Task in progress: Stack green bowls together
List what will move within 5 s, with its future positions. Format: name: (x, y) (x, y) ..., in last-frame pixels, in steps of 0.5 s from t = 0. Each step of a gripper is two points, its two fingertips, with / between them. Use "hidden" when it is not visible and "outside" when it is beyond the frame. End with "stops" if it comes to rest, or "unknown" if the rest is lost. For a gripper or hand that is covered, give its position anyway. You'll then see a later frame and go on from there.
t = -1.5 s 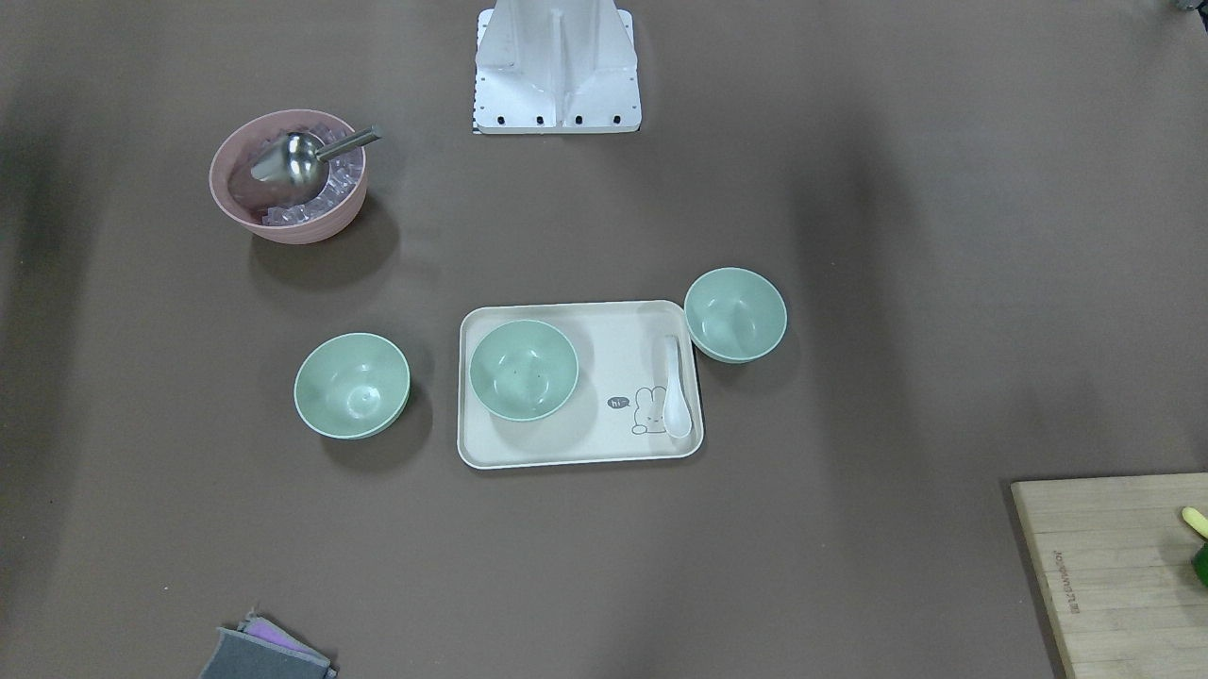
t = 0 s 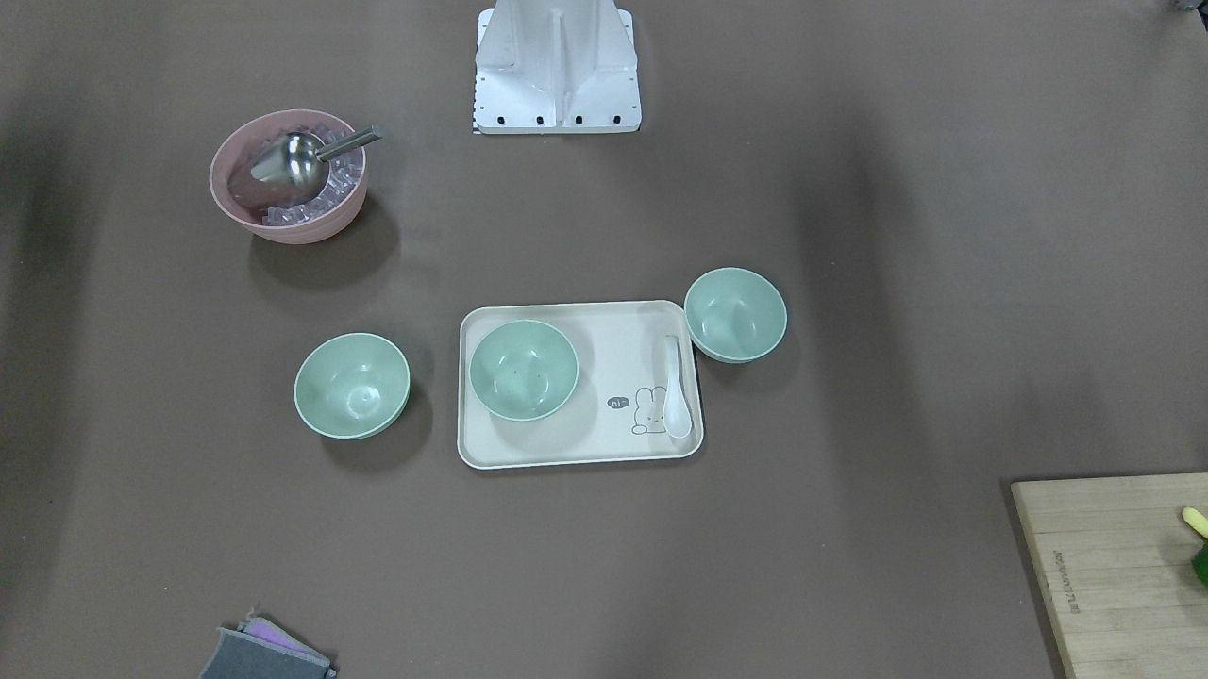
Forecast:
robot's left gripper: outside outside outside outside outside outside outside/(1136, 292) (942, 343)/(874, 328) (816, 338)/(757, 321) (781, 331)/(766, 327) (805, 313)/(803, 313)
robot's right gripper: outside outside outside outside outside outside outside outside outside (1, 346)/outside (44, 354)/outside

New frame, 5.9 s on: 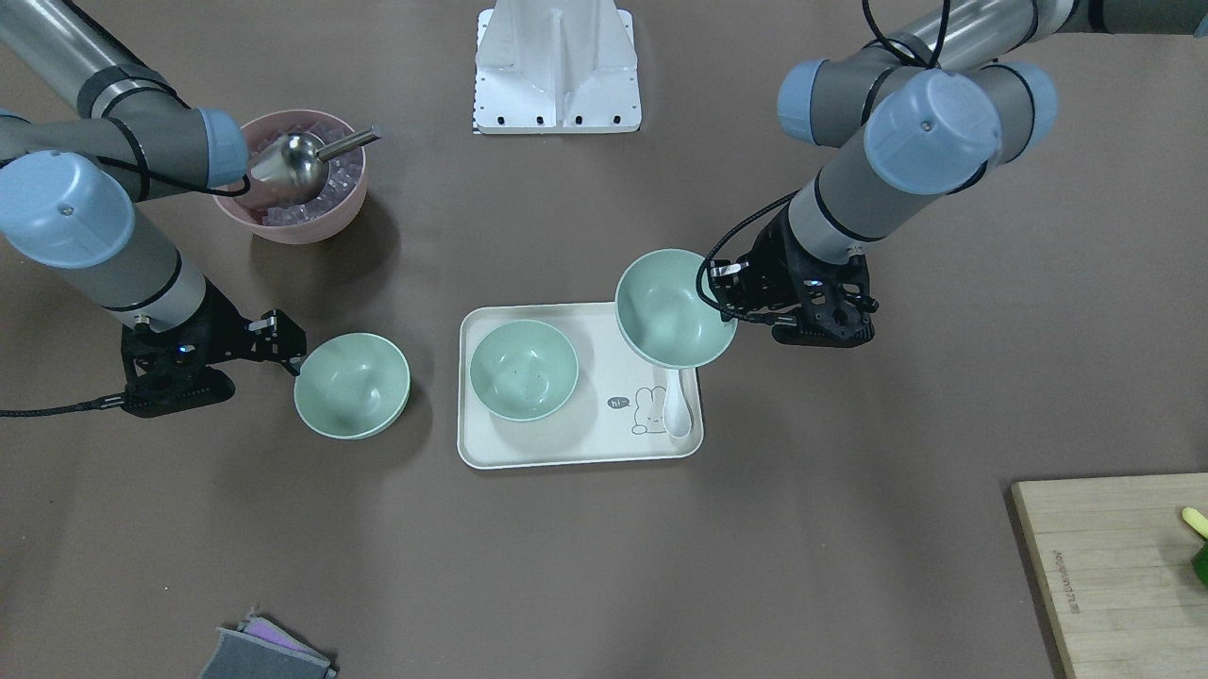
green bowl: (676, 309) (669, 307) (654, 304) (622, 301) (571, 322) (533, 344) (525, 352) (526, 361) stops
green bowl: (353, 385) (353, 385) (343, 387) (310, 395) (287, 400) (279, 402) (283, 401) (288, 400) (330, 391) (416, 372) (479, 359)
robot's left gripper: (728, 316)/(725, 315) (717, 313)/(715, 313) (716, 313)/(713, 313) (687, 305)/(684, 305) (622, 326)/(619, 326) (582, 353)/(579, 353) (574, 352)/(571, 352) (585, 351)/(547, 348) (623, 350)/(553, 343) (775, 325)/(704, 317) (858, 312)/(788, 301)
robot's right gripper: (290, 372)/(214, 389) (323, 394)/(259, 408) (317, 394)/(304, 398) (269, 408)/(265, 409) (226, 416)/(222, 417) (226, 416)/(222, 417) (229, 417)/(225, 418) (231, 417)/(227, 417) (258, 414)/(254, 415) (385, 378)/(381, 379) (445, 372)/(441, 372)

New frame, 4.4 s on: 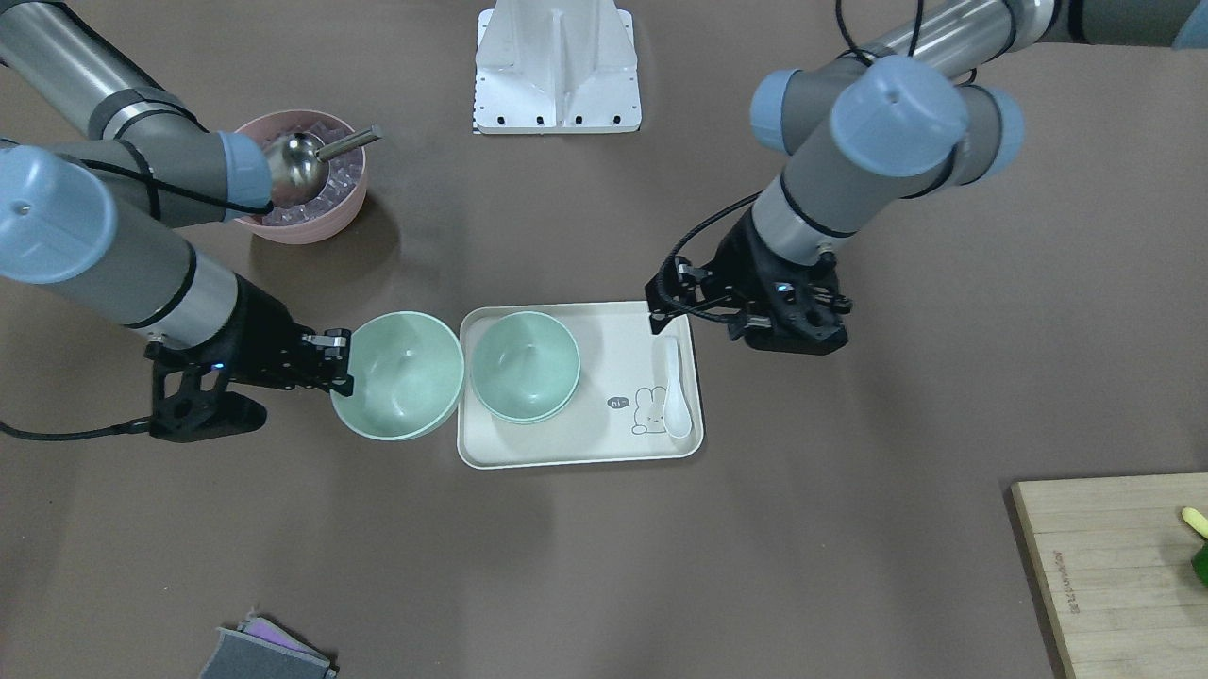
green bowl: (398, 375) (461, 363) (506, 356) (514, 360) stops
robot's left gripper: (726, 335)/(655, 327) (851, 313)/(782, 302) (862, 313)/(793, 302) (863, 313)/(794, 303) (864, 313)/(795, 304) (865, 314)/(795, 305) (937, 336)/(864, 331) (1159, 375)/(1075, 373) outside/(1181, 348) outside outside
robot's right gripper: (347, 390)/(343, 391) (437, 373)/(434, 373) (455, 369)/(451, 370) (459, 371)/(453, 373) (488, 369)/(443, 376) (499, 367)/(426, 379) (460, 355)/(385, 364) (271, 387)/(185, 393) outside outside outside

